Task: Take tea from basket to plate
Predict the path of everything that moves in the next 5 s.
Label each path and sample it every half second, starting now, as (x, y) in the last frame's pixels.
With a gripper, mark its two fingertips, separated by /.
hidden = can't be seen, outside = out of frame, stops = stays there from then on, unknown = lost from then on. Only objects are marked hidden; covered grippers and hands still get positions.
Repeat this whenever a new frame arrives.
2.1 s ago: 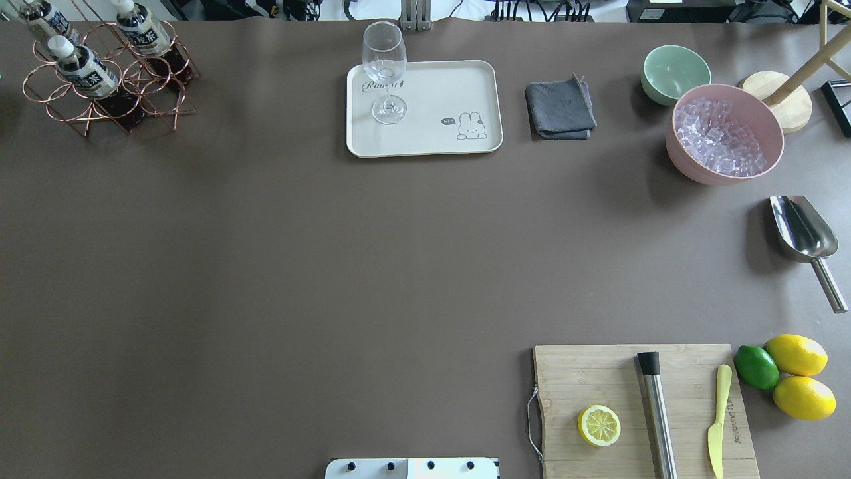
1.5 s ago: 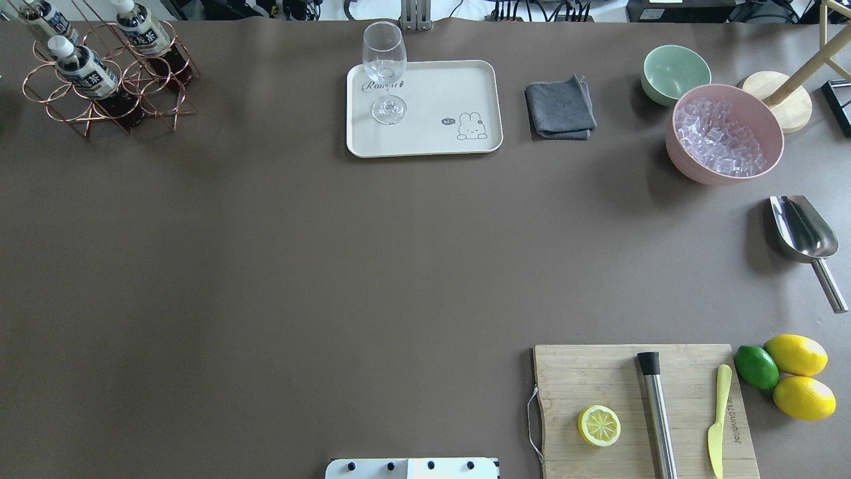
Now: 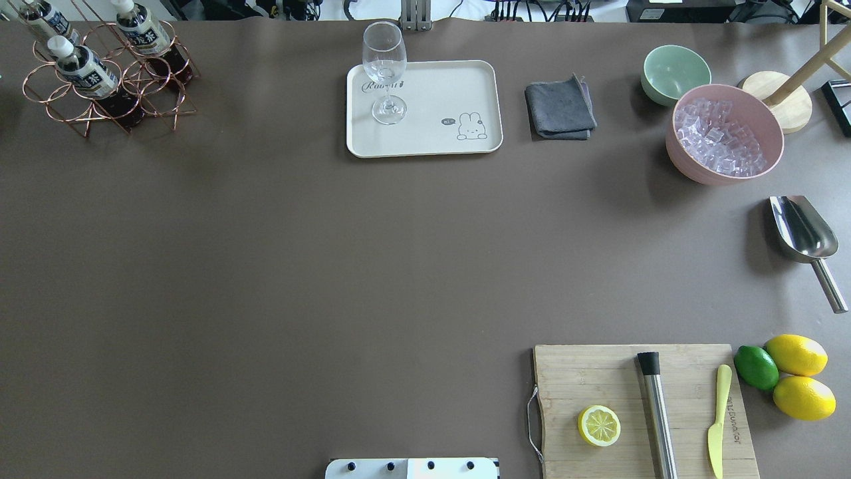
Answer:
copper wire basket: (106, 75) (106, 75) (106, 75) (106, 75) (106, 75) (106, 75) (106, 75) (102, 69) (95, 59) (88, 50) (50, 48)
tea bottle with white cap: (153, 43) (153, 43) (153, 43) (153, 43) (153, 43) (153, 43) (153, 43) (149, 37) (143, 27) (137, 18) (92, 15)
tea bottle with white cap: (97, 82) (97, 82) (97, 82) (97, 82) (97, 82) (97, 82) (97, 82) (91, 76) (81, 65) (71, 54) (30, 57)
tea bottle with white cap: (57, 36) (57, 36) (57, 36) (57, 36) (57, 36) (57, 36) (57, 36) (52, 30) (44, 21) (36, 11) hidden
robot's left gripper: outside outside outside outside outside outside/(34, 1) outside/(41, 2) outside outside outside outside
robot's right gripper: outside outside outside outside outside outside outside outside outside (841, 220)/outside (819, 218)/outside

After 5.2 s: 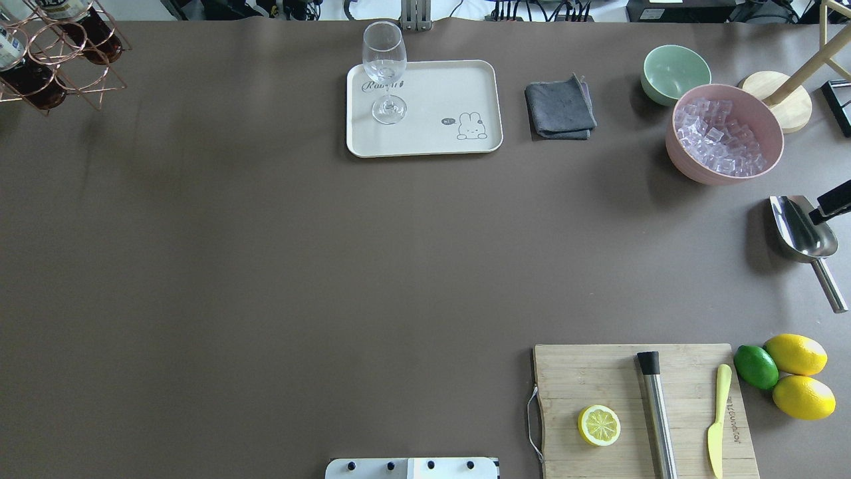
copper wire basket: (35, 48) (42, 101) (56, 150) (114, 176) (174, 200) (265, 215) (379, 226) (415, 258) stops
tea bottle with white cap: (74, 15) (77, 61) (92, 105) (177, 136) (235, 159) (322, 173) (431, 183) (463, 213) (465, 219) stops
tea bottle with white cap: (13, 59) (16, 117) (28, 171) (99, 196) (162, 222) (259, 234) (379, 238) (412, 272) (414, 278) stops
tea bottle with white cap: hidden hidden hidden (52, 125) (113, 155) (206, 174) (323, 190) (355, 229) stops
robot's left gripper: outside outside outside (72, 79)/(71, 97) (187, 127)/(186, 143) (303, 142)/(303, 157) (372, 152)/(373, 167) (397, 174)/(398, 189) (407, 192)/(408, 207) stops
robot's right gripper: (808, 219)/outside (771, 208)/(823, 203) (749, 203)/(802, 197) (719, 209)/(772, 207) (701, 206)/(754, 204) (698, 209)/(750, 208) (697, 211)/(750, 210) (699, 215)/(751, 214) (698, 217)/(750, 217) (691, 215)/(743, 218) (616, 187)/(669, 206)

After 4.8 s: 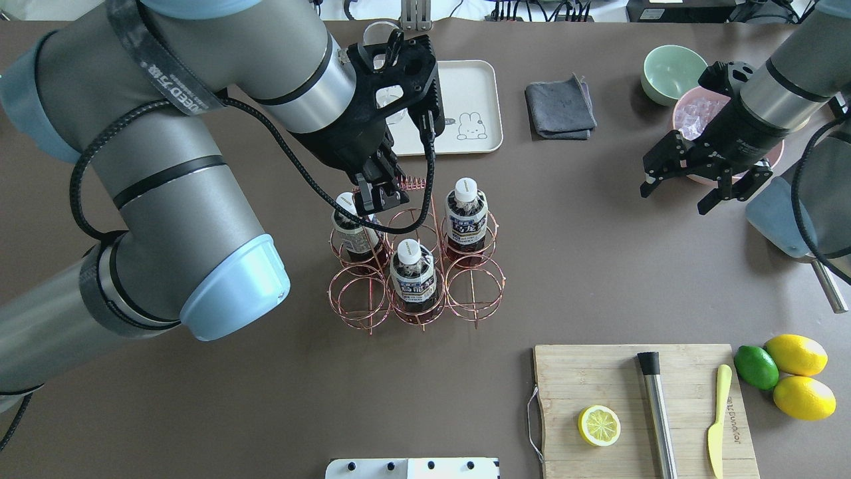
tea bottle with white cap: (467, 224) (467, 224) (467, 224) (467, 224) (467, 224) (467, 225) (467, 220) (470, 194) (473, 160) (477, 126) (482, 90)
robot's right gripper: (655, 198)/(708, 211) (549, 187)/(604, 213) (473, 165)/(527, 195) (449, 176)/(501, 205) (447, 186)/(494, 211) (451, 198)/(483, 215) (455, 199)/(475, 209) (462, 172)/(482, 184) (468, 123)/(489, 139) (474, 57)/(494, 75) (479, 34)/(498, 49)

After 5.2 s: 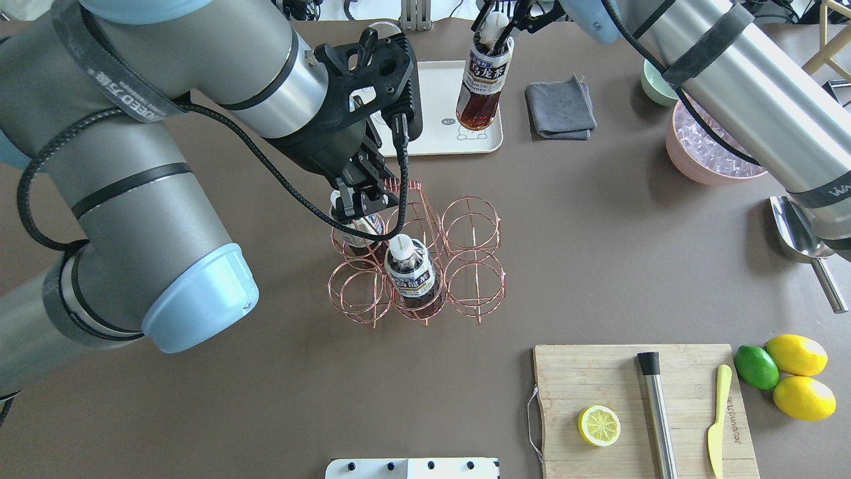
copper wire basket: (416, 255) (412, 234) (336, 182) (239, 137) (139, 99) (85, 76) (74, 67) (83, 56) (97, 53) stops
tea bottle with white cap: (484, 76) (471, 82) (464, 84) stops
tea bottle with white cap: (414, 275) (410, 254) (332, 199) (230, 148) (124, 105) (68, 79) (57, 69) (69, 55) (83, 49) stops
tea bottle with white cap: (356, 226) (351, 213) (264, 161) (156, 120) (57, 87) (11, 62) (7, 48) (30, 29) (51, 19) stops
robot's left gripper: (393, 186)/(393, 202) (340, 137)/(342, 153) (230, 66)/(233, 82) (120, 14)/(124, 29) outside/(29, 2) outside outside outside outside outside outside
robot's right gripper: (473, 42)/(491, 55) (465, 49)/(484, 58) (459, 60)/(478, 66) (458, 60)/(477, 66) (455, 60)/(477, 66) (443, 52)/(481, 63) (467, 75)/(514, 85) (614, 163)/(668, 160) (787, 215)/(841, 196) outside outside

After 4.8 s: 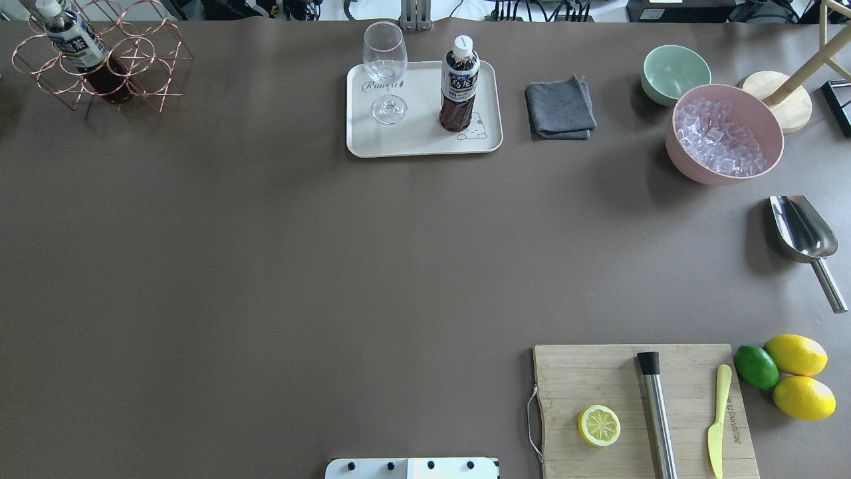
tea bottle with white cap: (85, 51) (85, 53) (83, 59) (84, 63) stops

